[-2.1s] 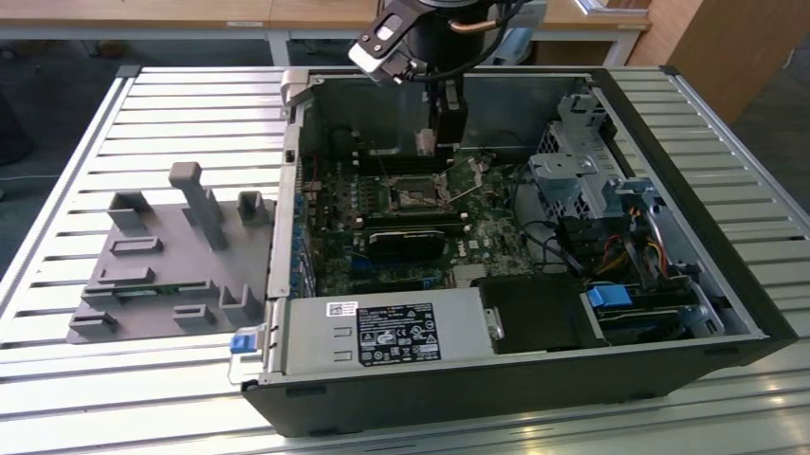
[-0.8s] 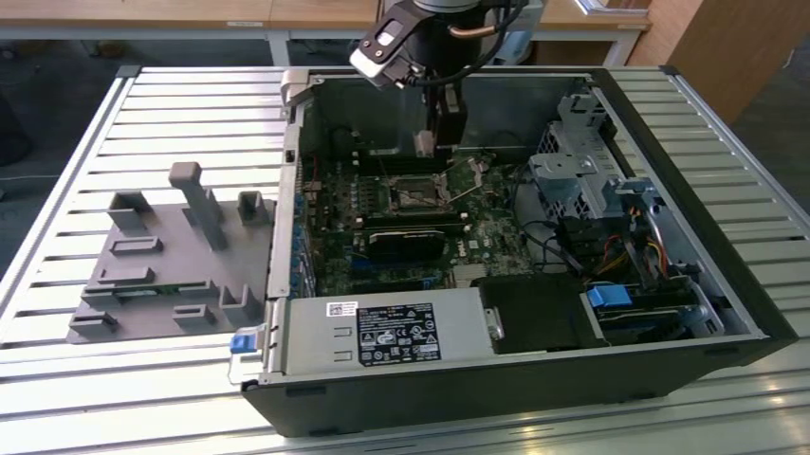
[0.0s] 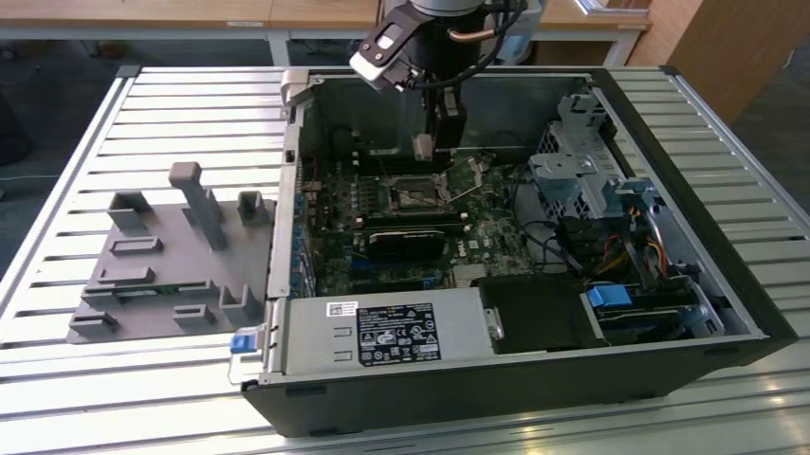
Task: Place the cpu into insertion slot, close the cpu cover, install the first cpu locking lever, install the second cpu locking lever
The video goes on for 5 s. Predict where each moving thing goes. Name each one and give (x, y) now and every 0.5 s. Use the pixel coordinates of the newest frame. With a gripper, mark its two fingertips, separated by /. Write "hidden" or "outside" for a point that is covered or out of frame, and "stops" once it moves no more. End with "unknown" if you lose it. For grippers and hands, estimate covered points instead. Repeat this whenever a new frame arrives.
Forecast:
square silver CPU: (433, 147) (433, 149) (432, 152) (430, 155) (429, 158) (428, 161) (427, 164) (427, 166) stops
gripper: (444, 187)/(437, 162) (444, 189)/(437, 164) (444, 192)/(437, 166) (444, 195)/(437, 170) (444, 199)/(436, 174) (444, 201)/(435, 177) (443, 203)/(434, 179) (442, 205)/(433, 181) stops

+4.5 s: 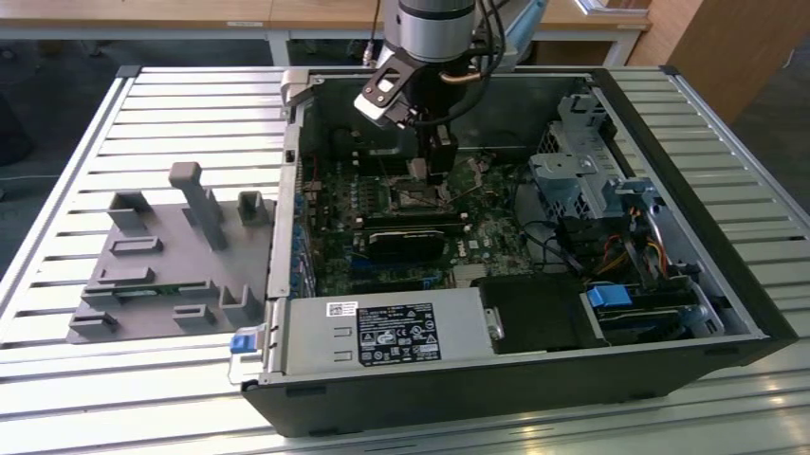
square silver CPU: (425, 168) (424, 171) (423, 174) (422, 177) (421, 180) (420, 182) (419, 184) stops
gripper: (438, 205)/(430, 182) (438, 207)/(430, 184) (437, 210)/(429, 187) (436, 212)/(428, 189) (435, 214)/(428, 191) (432, 216)/(425, 193) (431, 219)/(424, 196) (430, 221)/(424, 199) stops

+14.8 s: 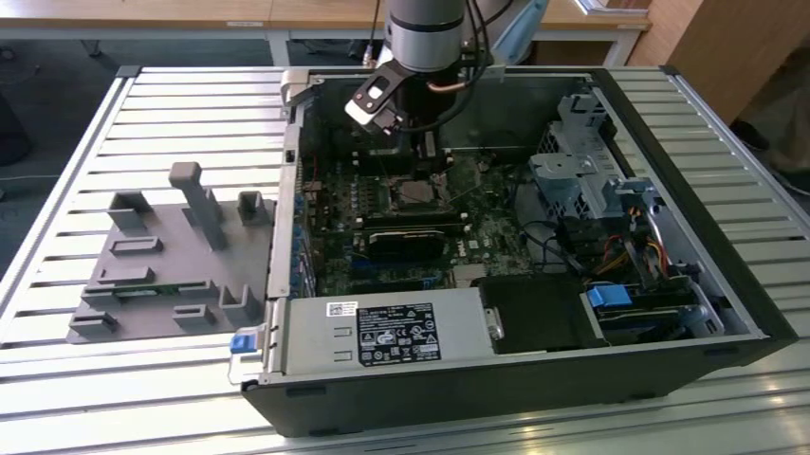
gripper: (426, 199)/(426, 199) (426, 198)/(426, 198) (426, 199)/(426, 199) (426, 201)/(426, 201) (426, 201)/(426, 201) (427, 197)/(427, 197) (427, 192)/(427, 192) (427, 192)/(427, 191) (429, 194)/(429, 194) (439, 193)/(439, 193) (445, 192)/(445, 192)

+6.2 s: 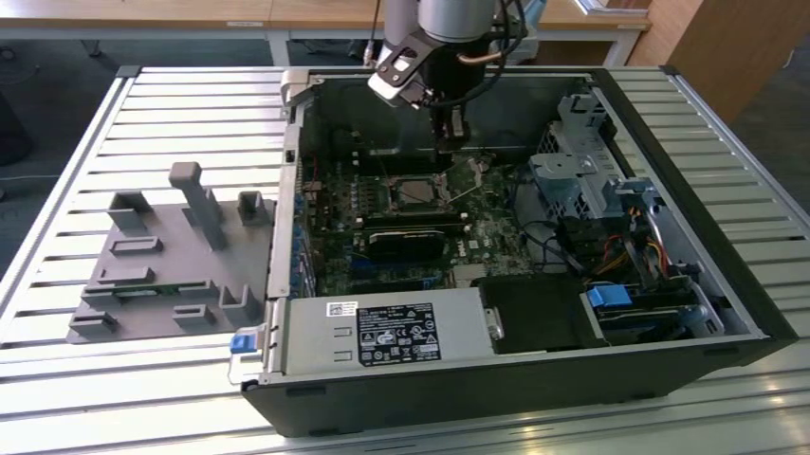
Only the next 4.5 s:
gripper: (446, 185)/(446, 184) (449, 182)/(449, 182) (457, 182)/(457, 181) (461, 181)/(461, 181) (462, 182)/(462, 181) (462, 182)/(462, 181) (463, 182)/(463, 181) (464, 182)/(464, 181) (467, 182)/(467, 181) (472, 182)/(472, 182)

